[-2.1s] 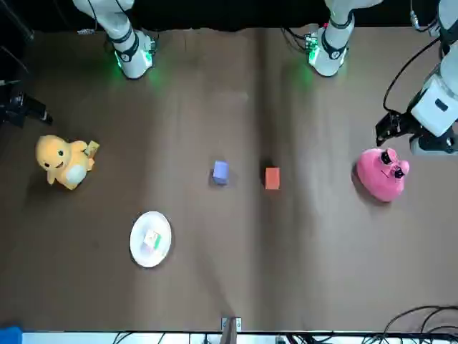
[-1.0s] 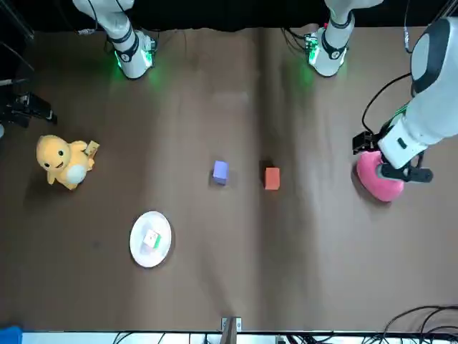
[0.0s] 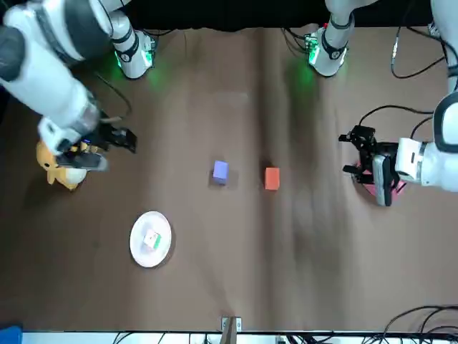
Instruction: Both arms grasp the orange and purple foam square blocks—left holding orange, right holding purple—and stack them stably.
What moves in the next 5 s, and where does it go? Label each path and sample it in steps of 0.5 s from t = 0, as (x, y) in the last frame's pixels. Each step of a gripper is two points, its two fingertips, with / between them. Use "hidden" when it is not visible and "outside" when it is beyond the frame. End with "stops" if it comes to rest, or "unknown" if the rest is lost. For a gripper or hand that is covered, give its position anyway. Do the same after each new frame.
left gripper: (134, 151)/(96, 143) (172, 170)/(152, 148) (192, 182)/(183, 154) (203, 188)/(202, 159) (211, 193)/(212, 163) (212, 191)/(214, 163) (213, 189)/(215, 162) (215, 186)/(217, 162) (218, 183)/(220, 164) (219, 184)/(221, 167) (221, 187)/(224, 170)
right gripper: (339, 139)/(343, 169) (325, 145)/(320, 178) (314, 151)/(305, 183) (308, 155)/(299, 185) (303, 156)/(295, 183) (299, 154)/(293, 180) (293, 157)/(287, 183) (286, 161)/(283, 187) (280, 164)/(279, 190) (277, 166)/(277, 191) (273, 167)/(273, 190)

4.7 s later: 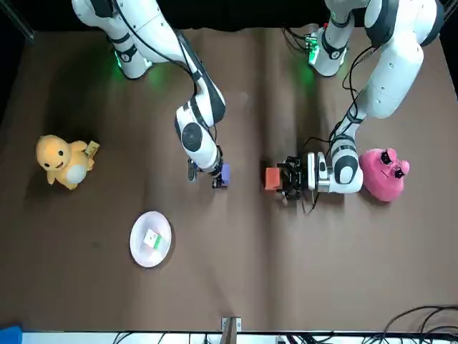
purple foam block: (223, 175) (225, 178) (229, 174) (236, 170) (240, 166) (238, 168) (237, 169) (237, 170) stops
orange foam block: (272, 178) (272, 178) (269, 177) (256, 176) (238, 176) stops
left gripper: (220, 185)/(222, 168) (222, 188)/(225, 171) (225, 186)/(227, 167) (229, 182)/(233, 162) (234, 178)/(238, 158) (233, 179)/(237, 161) (233, 180)/(237, 162) (234, 180)/(237, 163) stops
right gripper: (277, 166)/(276, 191) (272, 168)/(271, 189) (268, 168)/(267, 188) (256, 167)/(253, 186) (239, 168)/(235, 186) stops

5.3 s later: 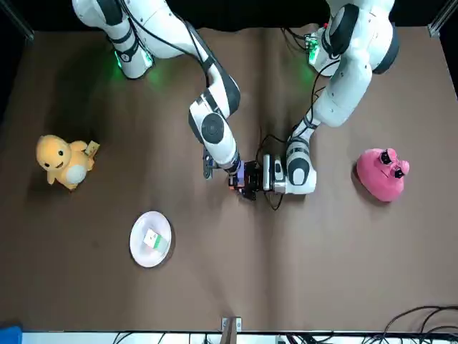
left gripper: (234, 183)/(237, 166) (234, 183)/(237, 166) (234, 183)/(237, 166) (234, 183)/(236, 166) (232, 183)/(235, 165) (230, 184)/(234, 163) (229, 186)/(233, 162) (229, 187)/(233, 161) stops

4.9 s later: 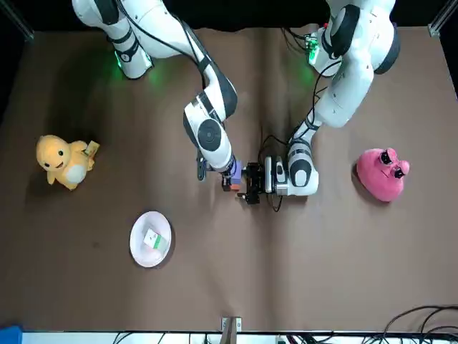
left gripper: (227, 189)/(231, 161) (224, 191)/(229, 162) (217, 196)/(220, 166) (195, 197)/(192, 166) (161, 180)/(149, 149) (124, 161)/(97, 139) (89, 143)/(52, 133) (70, 132)/(32, 125) (52, 120)/(11, 117) (41, 124)/(2, 120) (38, 130)/(0, 124)
right gripper: (239, 171)/(237, 195) (241, 172)/(240, 196) (243, 171)/(241, 196) (244, 170)/(243, 194) (253, 173)/(252, 198) (266, 177)/(266, 203) (280, 178)/(281, 205) (298, 172)/(300, 203) (315, 167)/(318, 201) (332, 147)/(338, 183) (349, 138)/(365, 169)

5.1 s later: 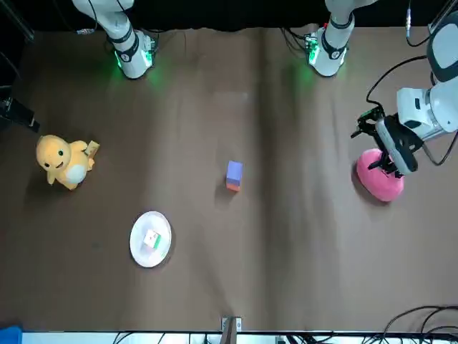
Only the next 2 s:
left gripper: (38, 131)/(0, 125) (39, 131)/(0, 125) (40, 130)/(1, 126) (47, 130)/(6, 127) (53, 128)/(13, 125)
right gripper: (351, 137)/(369, 168) (370, 137)/(395, 153) (383, 135)/(415, 144) (379, 143)/(412, 144) (375, 154)/(408, 154)

